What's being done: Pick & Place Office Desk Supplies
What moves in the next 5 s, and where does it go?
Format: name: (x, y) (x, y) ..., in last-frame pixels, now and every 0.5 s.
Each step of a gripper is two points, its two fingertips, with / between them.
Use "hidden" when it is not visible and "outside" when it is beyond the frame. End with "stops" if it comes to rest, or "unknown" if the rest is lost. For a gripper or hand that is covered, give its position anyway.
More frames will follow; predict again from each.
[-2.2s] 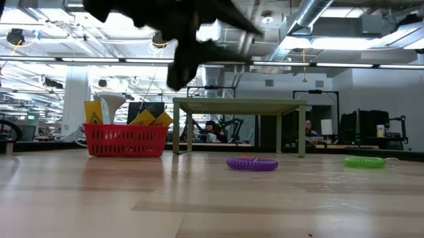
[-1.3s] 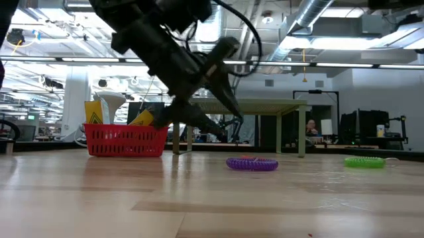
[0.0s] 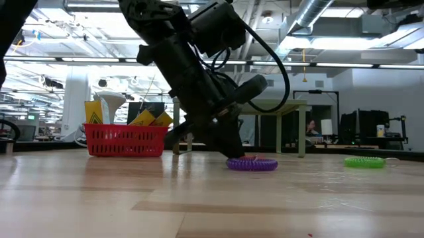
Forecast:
red spiral coil wristband: (246, 159) (269, 123) (269, 61) (270, 6) hidden hidden hidden (217, 167) stops
robot's left gripper: (240, 165)/(240, 164) (260, 120)/(260, 120) (260, 57)/(260, 57) outside outside outside outside outside outside (168, 18)/(166, 6) (193, 112)/(191, 95)

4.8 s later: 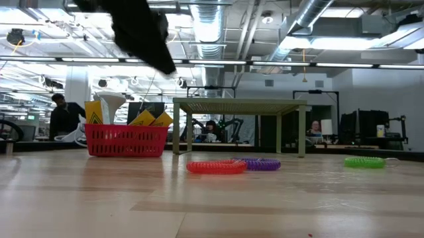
red spiral coil wristband: (217, 167) (217, 167) (220, 166) (253, 97) hidden hidden hidden hidden hidden hidden hidden
robot's left gripper: (177, 77)/(165, 45) (208, 162)/(219, 165) (211, 183)/(218, 188) (240, 141)/(241, 141) outside outside outside outside outside outside outside

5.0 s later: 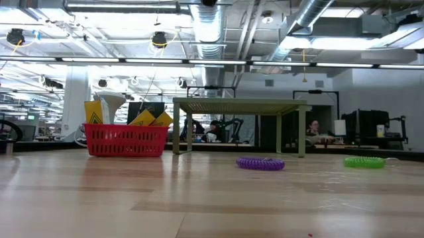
robot's left gripper: outside outside outside outside outside outside (198, 4)/outside (162, 45)/(158, 22) (146, 86)/(145, 61) stops

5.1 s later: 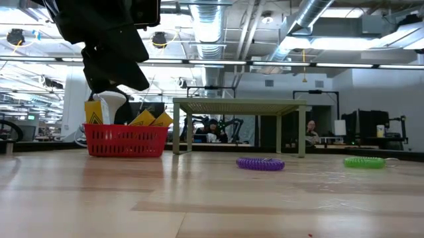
purple spiral coil wristband: (260, 163) (260, 163) (260, 163) (260, 163) (260, 163) (257, 161) (261, 137) (297, 52) hidden hidden hidden
robot's left gripper: (145, 88)/(145, 62) (177, 26)/outside outside (243, 83)/(252, 63) (243, 142)/(253, 142) (239, 165)/(250, 168) (246, 168)/(247, 168) (293, 21)/(293, 20) outside outside outside

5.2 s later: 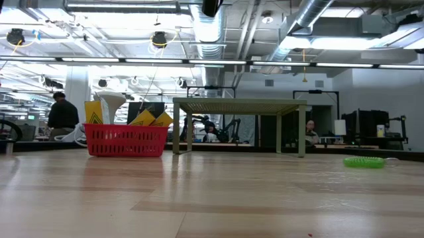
robot's left gripper: outside outside outside (140, 59)/(136, 44) (107, 108)/(103, 101) (108, 117)/(106, 108) (109, 116)/(106, 108) (111, 114)/(109, 105) (117, 109)/(117, 95) (132, 104)/(136, 90) (139, 99)/(144, 84)
robot's right gripper: outside outside outside outside outside outside outside outside/(379, 6) (281, 37)/(289, 60) (345, 105)/(347, 111) (355, 150)/(361, 151)

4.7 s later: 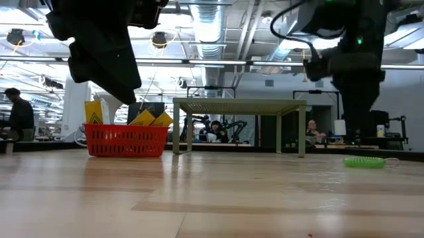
green spiral coil wristband: (364, 162) (364, 162) (363, 160) (335, 95) (297, 3) hidden hidden hidden hidden hidden hidden
robot's left gripper: (134, 104)/(139, 90) (142, 99)/(147, 84) (149, 97)/(155, 81) (150, 96)/(157, 79) (151, 95)/(158, 78) (153, 94)/(159, 77) (156, 90)/(162, 72) (156, 91)/(163, 73) (157, 91)/(163, 73) (123, 59)/(114, 38) outside
robot's right gripper: (349, 128)/(352, 130) (361, 158)/(367, 159) (367, 169)/(372, 169) (327, 116)/(327, 117) outside outside outside outside outside outside outside

